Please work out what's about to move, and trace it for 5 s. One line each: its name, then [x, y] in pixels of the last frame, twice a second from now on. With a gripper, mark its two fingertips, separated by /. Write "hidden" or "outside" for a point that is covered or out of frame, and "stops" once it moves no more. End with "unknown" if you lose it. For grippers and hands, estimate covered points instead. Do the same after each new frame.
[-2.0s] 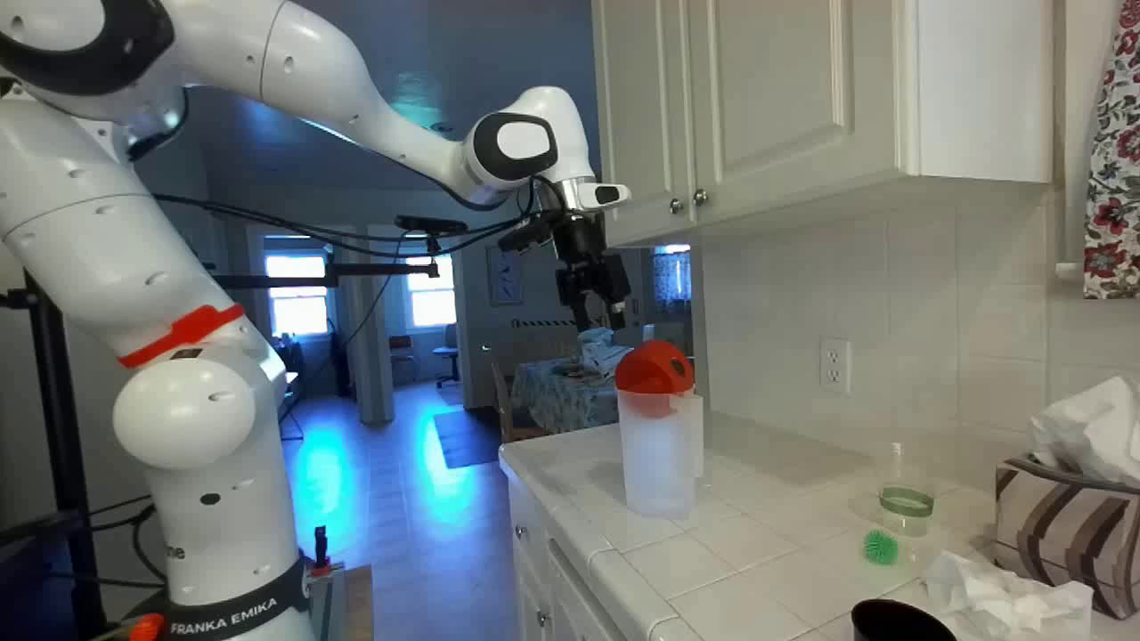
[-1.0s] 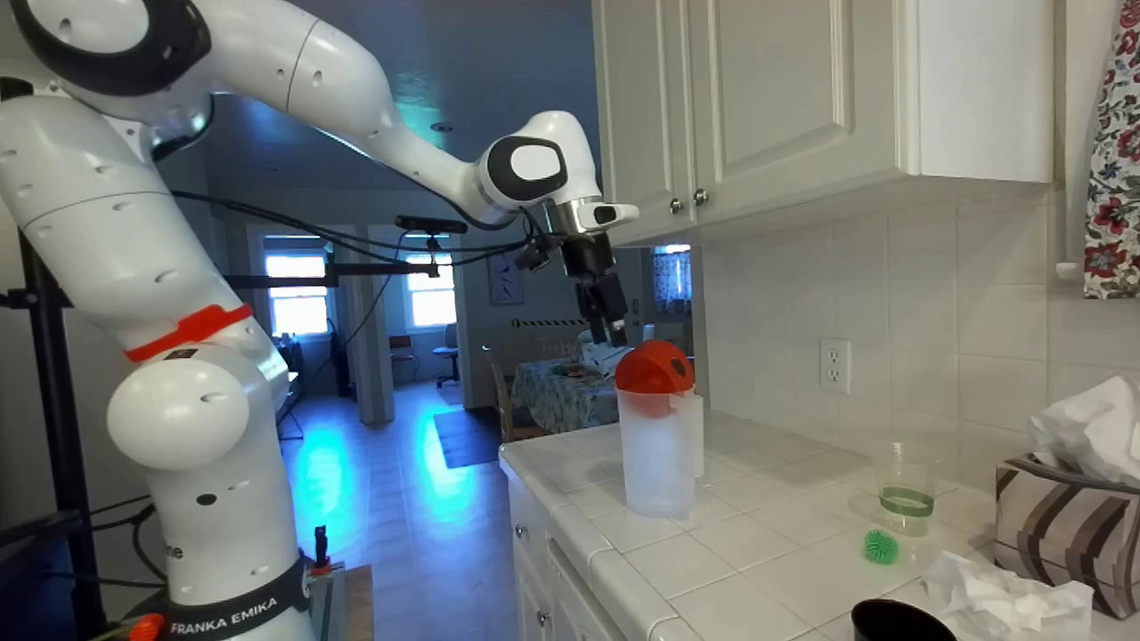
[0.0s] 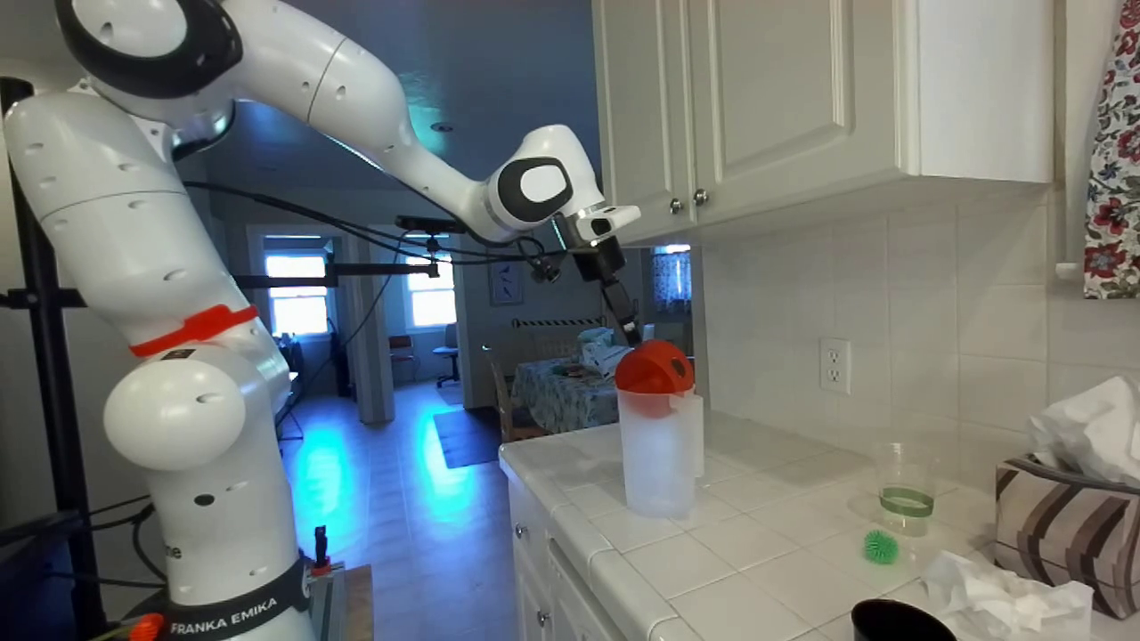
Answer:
red pitcher lid: [655, 379] [655, 379] [655, 379] [657, 381] [658, 383] [661, 373] [660, 352] [654, 329] [652, 330] [652, 343] [654, 367]
gripper: [638, 342]/[631, 331] [639, 353]/[635, 341] [639, 357]/[638, 344] [638, 358]/[640, 344] [641, 361]/[642, 352] [642, 356]/[643, 347] [646, 329]/[646, 320] [638, 306]/[637, 302] [636, 301]/[631, 301] [635, 316]/[628, 315] [635, 337]/[628, 335]

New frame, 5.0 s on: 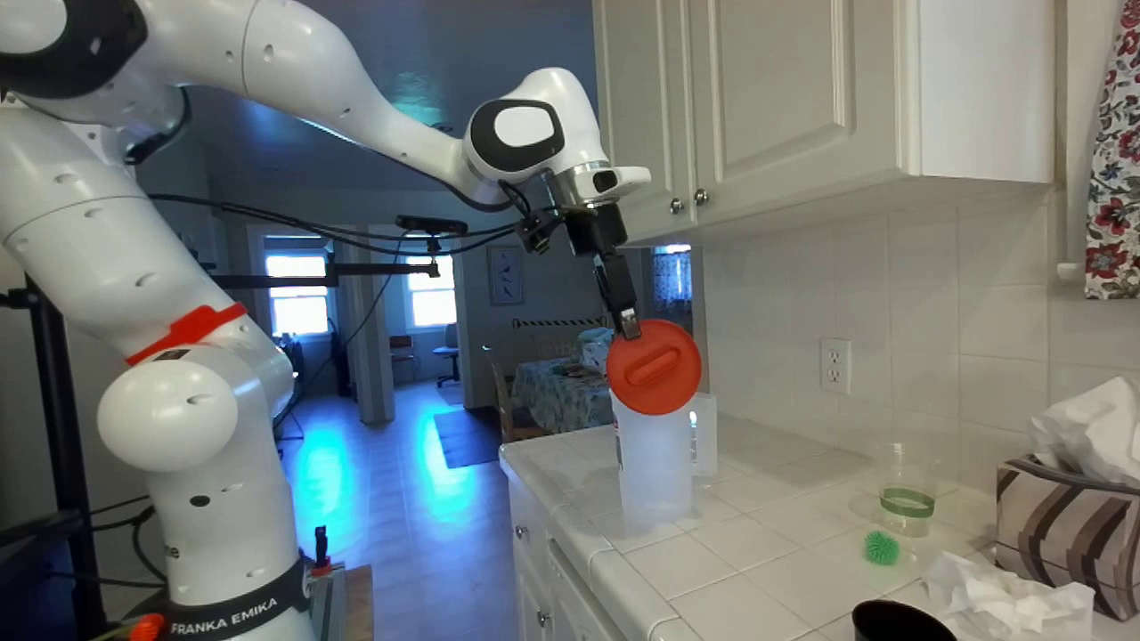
red pitcher lid: [654, 367] [648, 394] [650, 399] [672, 427] [689, 461] [698, 495] [707, 529] [715, 544] [723, 551] [736, 553] [745, 554]
gripper: [635, 337]/[628, 335] [632, 361]/[624, 357] [634, 367]/[625, 364] [656, 389]/[646, 382] [669, 429]/[659, 418] [680, 464]/[671, 450] [688, 498]/[677, 480] [698, 508]/[685, 490] [708, 513]/[695, 494] [716, 506]/[701, 480] [721, 498]/[707, 472]

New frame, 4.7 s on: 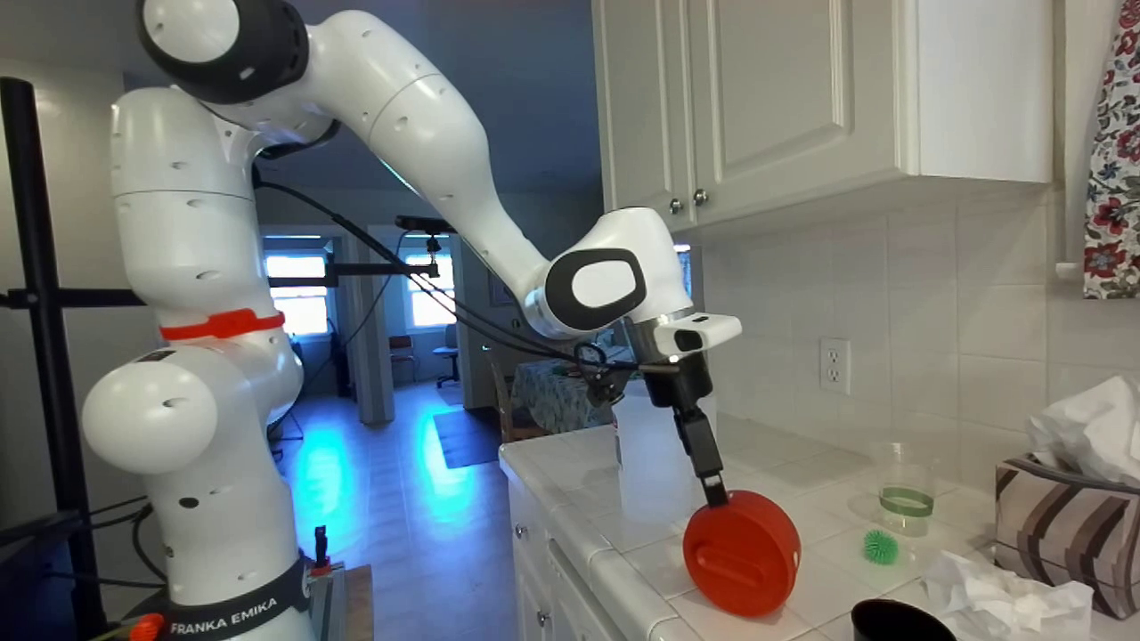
red pitcher lid: [743, 554] [747, 555] [750, 555] [752, 556] [752, 556] [759, 560] [785, 562] [797, 563] [803, 564] [818, 567] [843, 571]
gripper: [720, 503]/[705, 477] [722, 486]/[709, 461] [726, 491]/[717, 463] [740, 505]/[734, 474] [733, 517]/[732, 482] [724, 531]/[728, 499] [731, 525]/[733, 515] [734, 523]/[734, 521] [737, 516]/[738, 492] [763, 502]/[756, 475] [789, 508]/[775, 483]

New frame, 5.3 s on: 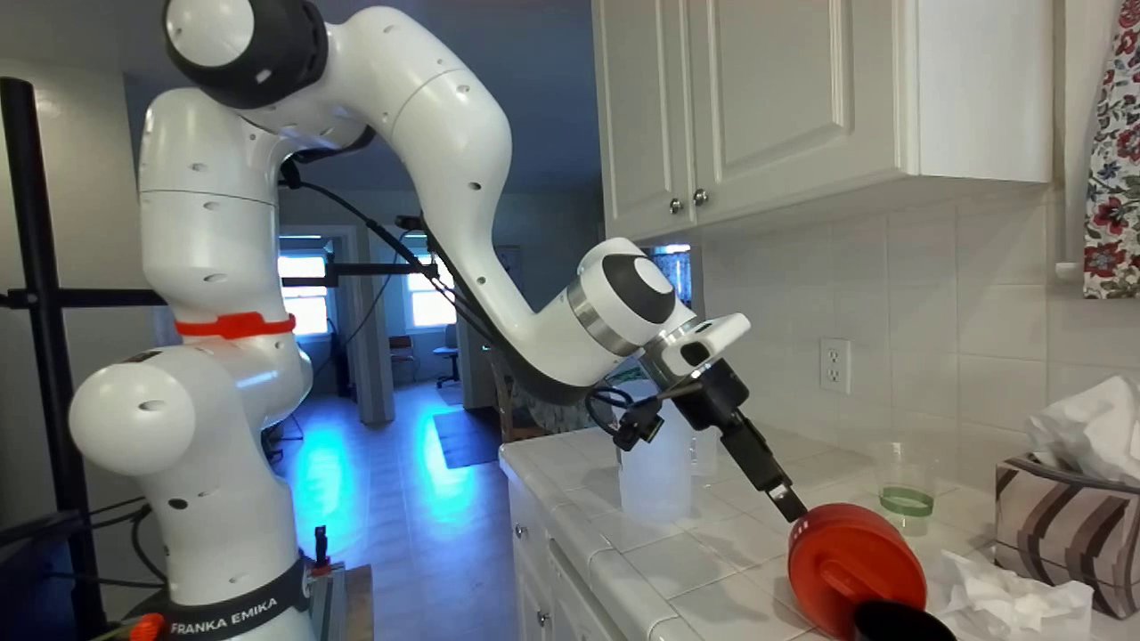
red pitcher lid: [857, 572] [857, 572] [851, 565] [830, 553] [782, 540] [770, 520] [777, 518] [774, 519] [774, 519] [765, 507] [753, 473]
gripper: [798, 514]/[784, 489] [821, 515]/[804, 489] [816, 545]/[803, 524] [796, 531]/[782, 514] [748, 519]/[731, 515] [744, 486]/[723, 497] [750, 484]/[726, 499] [748, 484]/[724, 499] [748, 484]/[724, 499] [739, 479]/[717, 495] [729, 429]/[709, 450]

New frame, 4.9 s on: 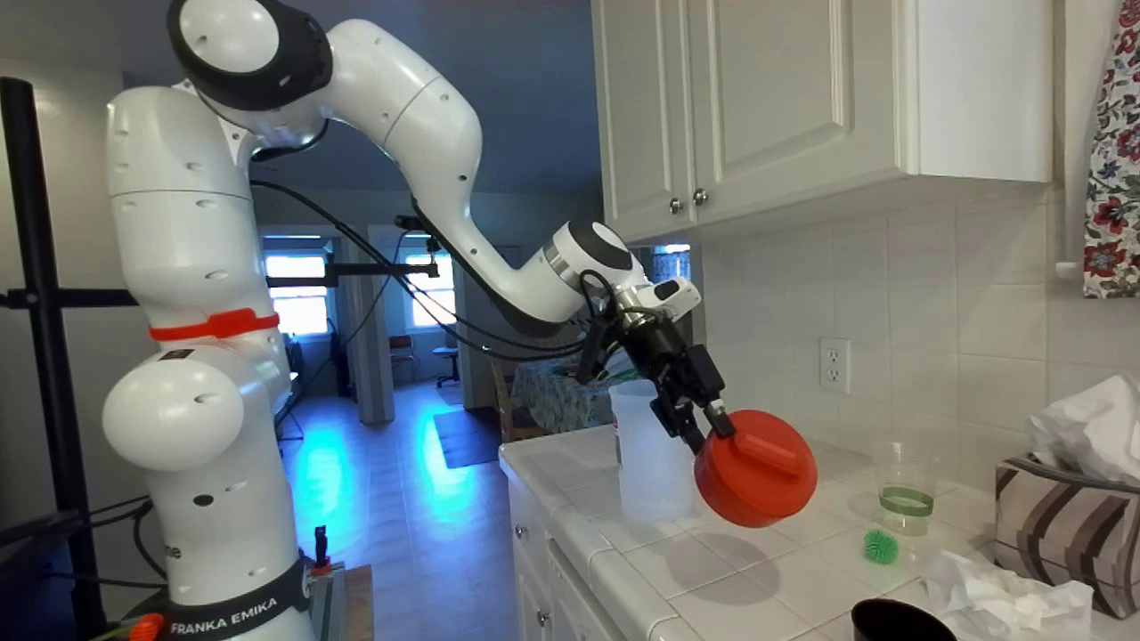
red pitcher lid: [755, 468] [741, 505] [729, 542] [737, 567] [743, 574] [743, 580] [746, 593] stops
gripper: [730, 436]/[709, 456] [715, 452]/[694, 472] [707, 504]/[684, 522] [712, 528]/[688, 548] [716, 525]/[687, 552] [716, 522]/[686, 552] [710, 521]/[683, 544] [715, 519]/[704, 525] [722, 527]/[718, 521] [706, 539]/[702, 517] [704, 540]/[700, 518]

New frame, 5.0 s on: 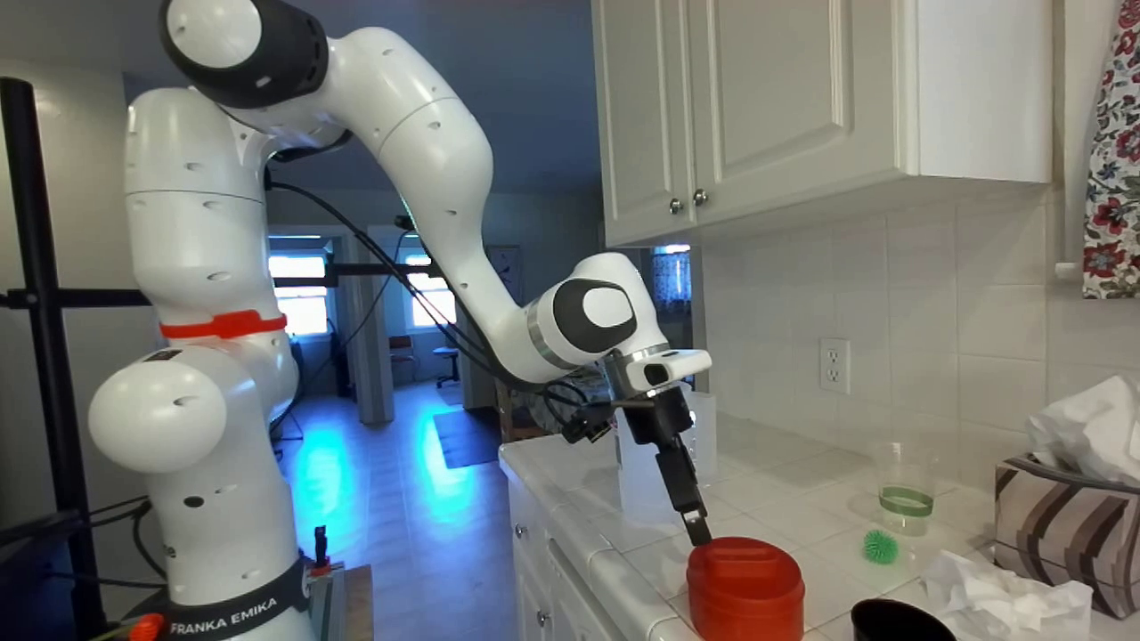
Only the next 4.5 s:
red pitcher lid: [746, 593] [746, 593] [748, 594] [764, 599] [775, 585] [761, 518] [748, 440] [738, 388] [717, 369] [694, 364]
gripper: [704, 540]/[700, 518] [709, 556]/[705, 530] [722, 572]/[721, 540] [748, 573]/[746, 554] [758, 558]/[756, 547] [746, 486]/[743, 480] [733, 412]/[728, 411] [722, 363]/[717, 364] [705, 345]/[699, 345] [683, 342]/[676, 342]

